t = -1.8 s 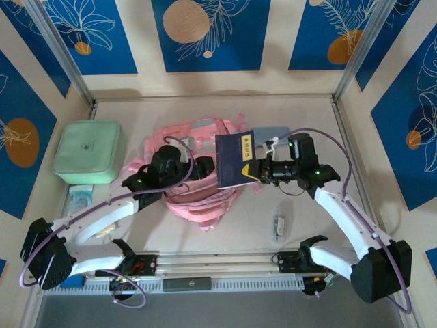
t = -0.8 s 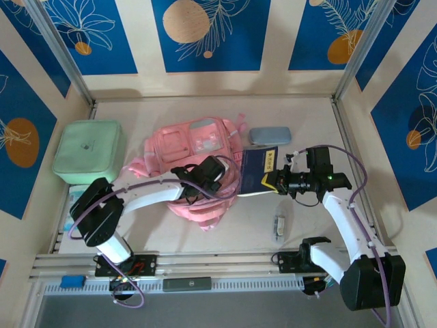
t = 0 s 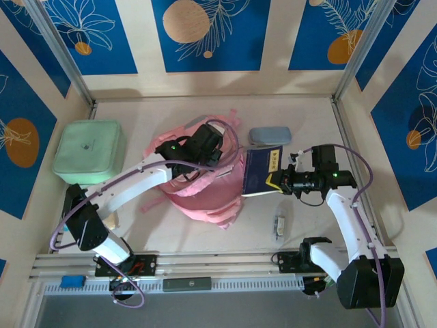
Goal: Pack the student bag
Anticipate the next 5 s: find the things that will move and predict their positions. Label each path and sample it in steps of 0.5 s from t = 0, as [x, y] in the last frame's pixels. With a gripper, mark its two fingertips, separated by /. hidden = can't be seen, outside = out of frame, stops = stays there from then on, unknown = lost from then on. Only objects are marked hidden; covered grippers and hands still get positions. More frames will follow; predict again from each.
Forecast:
navy book with yellow label: [262, 171] [229, 179] [219, 167] [219, 167] [216, 163] [214, 159] hidden hidden hidden hidden hidden
robot's left gripper: [210, 152]/[211, 152] [208, 147]/[209, 147] [208, 146]/[209, 147] [209, 147]/[210, 147] [209, 150]/[210, 150] [211, 155]/[214, 155] [180, 173]/[193, 174] [150, 194]/[163, 187] [152, 191]/[160, 182] [157, 183]/[163, 174] [153, 179]/[161, 168]
robot's right gripper: [268, 182]/[269, 183] [237, 186]/[238, 187] [231, 171]/[235, 174] [235, 184]/[239, 186] [231, 180]/[231, 180] [239, 179]/[239, 179] [243, 197]/[245, 197] [210, 212]/[213, 211] [210, 213]/[213, 212] [213, 211]/[216, 211] [219, 208]/[223, 208]

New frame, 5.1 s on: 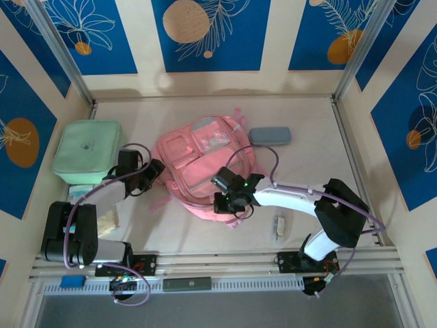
robot's left gripper: [153, 179]/[162, 168] [140, 177]/[152, 163] [156, 173]/[163, 164] [163, 169]/[163, 168] [163, 187]/[163, 186] [165, 193]/[165, 192] [167, 195]/[167, 194] [167, 193]/[167, 193] [167, 193]/[167, 192] [165, 191]/[165, 191] [162, 180]/[163, 180]
robot's right gripper: [220, 208]/[223, 208] [220, 208]/[224, 208] [220, 208]/[223, 208] [222, 207]/[225, 207] [232, 182]/[239, 182] [199, 214]/[209, 210] [181, 212]/[189, 210] [178, 204]/[186, 202] [182, 201]/[186, 199] [188, 202]/[189, 202] [213, 206]/[213, 206]

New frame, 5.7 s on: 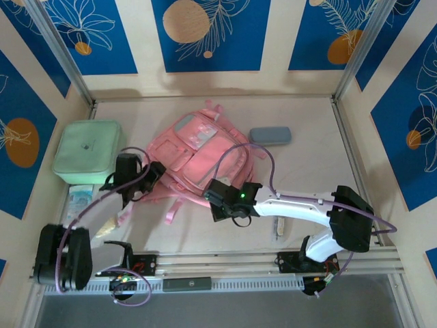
pink backpack: [199, 159] [198, 159] [198, 159] [198, 159] [197, 159] [194, 156] [191, 154] stops
robot's left gripper: [159, 178]/[165, 169] [172, 195]/[179, 186] [182, 199]/[189, 190] [186, 200]/[192, 192] [189, 198]/[190, 196] [175, 186]/[176, 185] [166, 180]/[171, 176] [176, 190]/[183, 183] [183, 192]/[188, 185] [184, 191]/[185, 188] [184, 190]/[185, 189]
robot's right gripper: [221, 207]/[221, 207] [218, 209]/[220, 208] [213, 209]/[219, 207] [212, 206]/[219, 203] [215, 205]/[217, 204] [231, 199]/[231, 199] [223, 201]/[227, 200] [213, 181]/[223, 179] [206, 183]/[216, 179] [208, 189]/[216, 185] [206, 187]/[212, 185]

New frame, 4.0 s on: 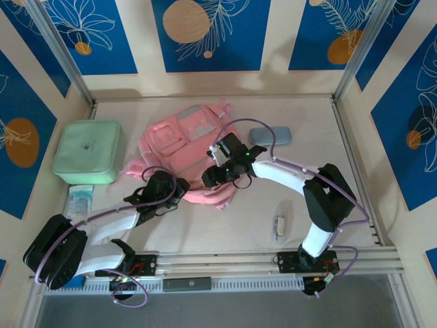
robot's left gripper: [183, 192]/[188, 185] [184, 191]/[185, 188] [184, 190]/[185, 189] [184, 190]/[184, 190] [183, 190]/[184, 189] [182, 190]/[183, 189] stops
robot's right gripper: [206, 182]/[216, 179] [208, 189]/[217, 185] [205, 187]/[213, 185] [206, 183]/[207, 182] [198, 186]/[205, 182] [206, 188]/[212, 183] [225, 181]/[233, 178] [219, 181]/[231, 179] [212, 179]/[223, 178] [211, 185]/[221, 183] [211, 188]/[218, 187]

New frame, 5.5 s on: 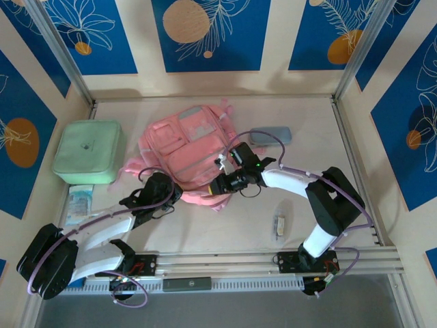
pink backpack: [190, 154] [190, 154] [190, 154] [189, 154] [189, 154] [189, 156] [191, 160] [191, 160] [190, 161] [188, 162] [187, 163]
robot's left gripper: [179, 189]/[180, 189] [179, 189]/[179, 189] [178, 189]/[178, 189] [175, 187]/[176, 187] [176, 187]/[176, 187] [168, 181]/[168, 181] [156, 168]/[163, 163] [176, 203]/[183, 195] [181, 197]/[181, 196] [145, 183]/[146, 183] [145, 189]/[151, 183]
robot's right gripper: [211, 192]/[215, 191] [213, 194]/[215, 193] [213, 196]/[214, 196] [212, 197]/[212, 197] [212, 200]/[214, 199] [222, 192]/[222, 192] [209, 198]/[209, 197] [208, 201]/[209, 201] [211, 200]/[211, 200] [220, 189]/[220, 189] [211, 195]/[211, 195]

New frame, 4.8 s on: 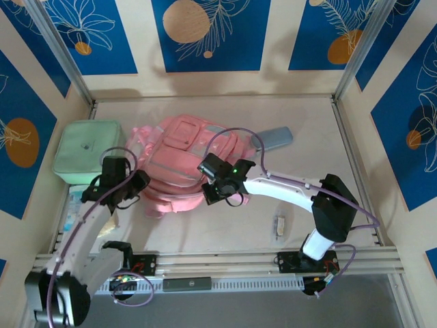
robot's left gripper: [140, 184]/[146, 178] [167, 202]/[175, 194] [191, 201]/[195, 195] [168, 199]/[168, 198] [163, 208]/[169, 199] [172, 205]/[174, 203] [148, 199]/[148, 198] [135, 206]/[143, 199] [148, 194]/[159, 188] [171, 188]/[182, 182] [173, 188]/[183, 181]
robot's right gripper: [212, 195]/[212, 195] [212, 197]/[212, 197] [214, 199]/[214, 199] [222, 191]/[222, 191] [223, 185]/[223, 185] [223, 186]/[223, 186] [229, 176]/[230, 176] [224, 181]/[227, 180] [220, 154]/[231, 155] [219, 152]/[227, 154] [220, 152]/[220, 153]

